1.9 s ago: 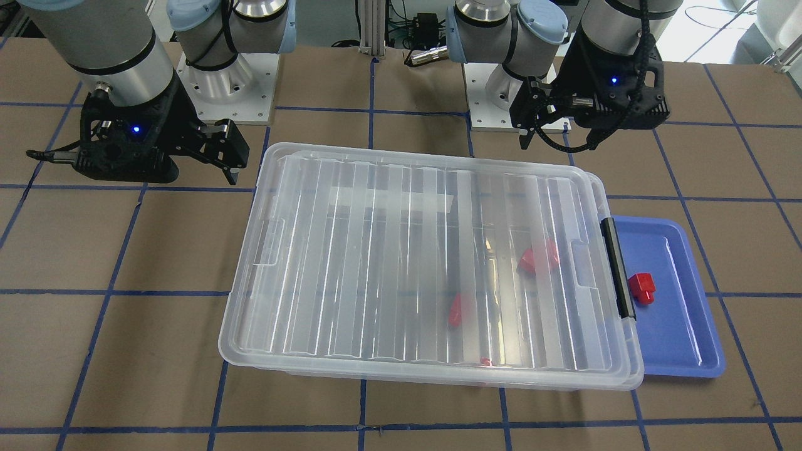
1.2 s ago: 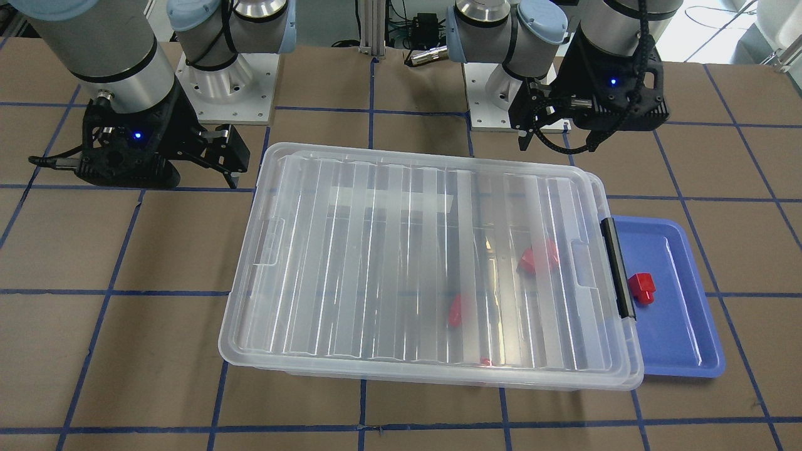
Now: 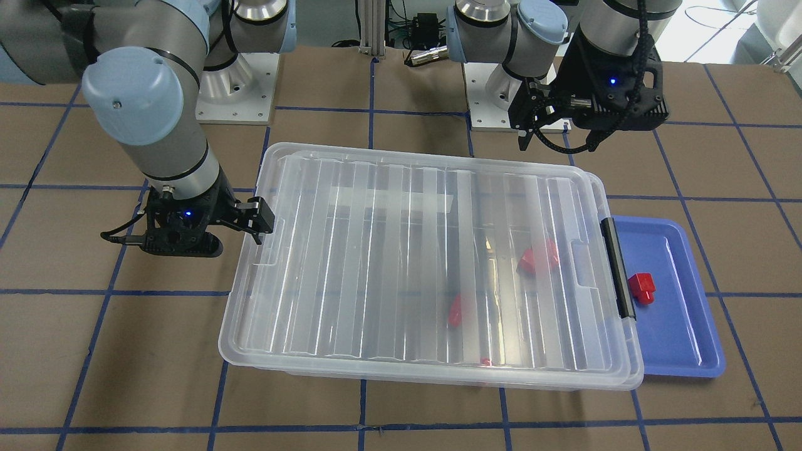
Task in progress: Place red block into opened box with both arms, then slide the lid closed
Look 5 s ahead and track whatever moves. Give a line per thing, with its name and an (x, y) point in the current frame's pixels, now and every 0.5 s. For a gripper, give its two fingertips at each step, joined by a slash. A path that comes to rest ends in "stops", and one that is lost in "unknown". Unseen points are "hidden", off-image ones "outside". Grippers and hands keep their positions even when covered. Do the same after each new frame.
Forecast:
clear plastic lid: (431, 262) (431, 262) (396, 260) (358, 258) (326, 256) (305, 253) (293, 252) stops
robot's left gripper: (586, 147)/(524, 146) (586, 146)/(524, 145) (593, 144)/(532, 144) (604, 148)/(543, 149) (647, 166)/(590, 165) (699, 197)/(650, 195) (712, 233)/(667, 229) (699, 265)/(656, 262) (671, 274)/(632, 271) (662, 281)/(624, 277) (658, 285)/(623, 282)
robot's right gripper: (257, 237)/(201, 235) (258, 238)/(204, 236) (224, 241)/(168, 235) (177, 242)/(119, 234) (156, 238)/(98, 227) (131, 232)/(75, 218) (116, 232)/(60, 216) (132, 233)/(74, 219) (205, 187)/(145, 170) (232, 160)/(175, 144) (236, 157)/(179, 142)

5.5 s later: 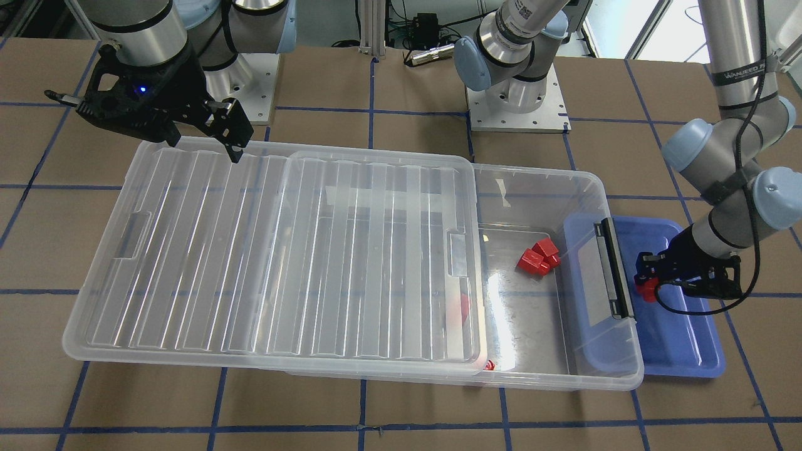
clear plastic lid: (293, 252) (293, 252) (293, 252) (293, 252) (293, 252) (293, 252) (293, 252) (293, 252) (296, 252) (320, 254) (351, 256)
red block: (648, 288) (625, 265) (601, 243) (572, 245) (540, 269) (536, 273) (534, 276) (533, 286) (531, 297) stops
robot's left gripper: (651, 283)/(636, 282) (692, 254)/(675, 252) (641, 218)/(622, 218) (566, 241)/(548, 240) (546, 266)/(528, 266) (542, 268)/(526, 268) (537, 270)/(521, 271) (537, 284)/(521, 285) (559, 285)/(518, 286) (585, 236)/(534, 237) (610, 153)/(553, 153)
robot's right gripper: (236, 157)/(179, 142) (234, 158)/(177, 143) (211, 164)/(154, 150) (124, 174)/(67, 162) (57, 187)/(5, 178) (79, 208)/(26, 200) (100, 211)/(47, 204) (111, 214)/(58, 208) (114, 215)/(61, 210) (128, 217)/(74, 213) (162, 220)/(108, 218)

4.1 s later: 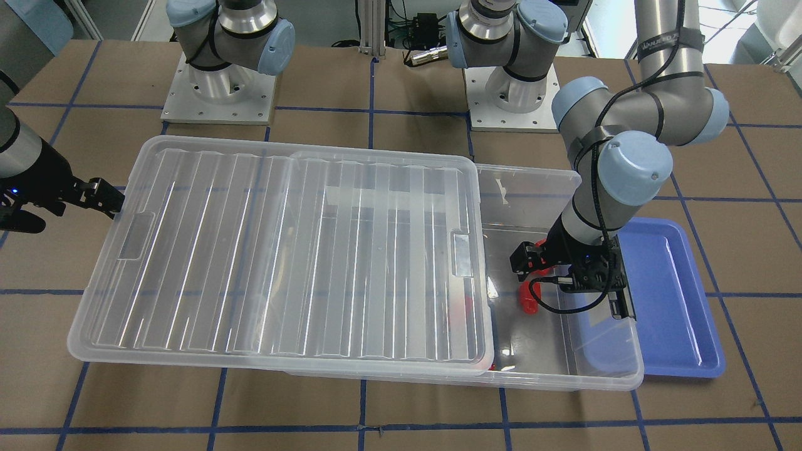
clear plastic lid: (298, 253) (329, 255) (360, 256) (387, 258) (412, 259) stops
robot's left gripper: (566, 276)/(520, 278) (594, 212)/(540, 213) (612, 141)/(554, 141) (603, 153)/(543, 153) (593, 170)/(529, 168) (578, 166)/(516, 163) (583, 160)/(520, 157) (589, 159)/(525, 156) (583, 161)/(520, 158) (580, 164)/(518, 161) (586, 159)/(522, 156)
robot's right gripper: (117, 215)/(63, 210) (136, 217)/(82, 214) (174, 221)/(120, 219) (211, 221)/(157, 222) (235, 222)/(181, 226) (232, 224)/(175, 228) (240, 196)/(177, 193) (233, 175)/(169, 168) (219, 159)/(154, 150) (216, 168)/(151, 160) (216, 169)/(150, 161)

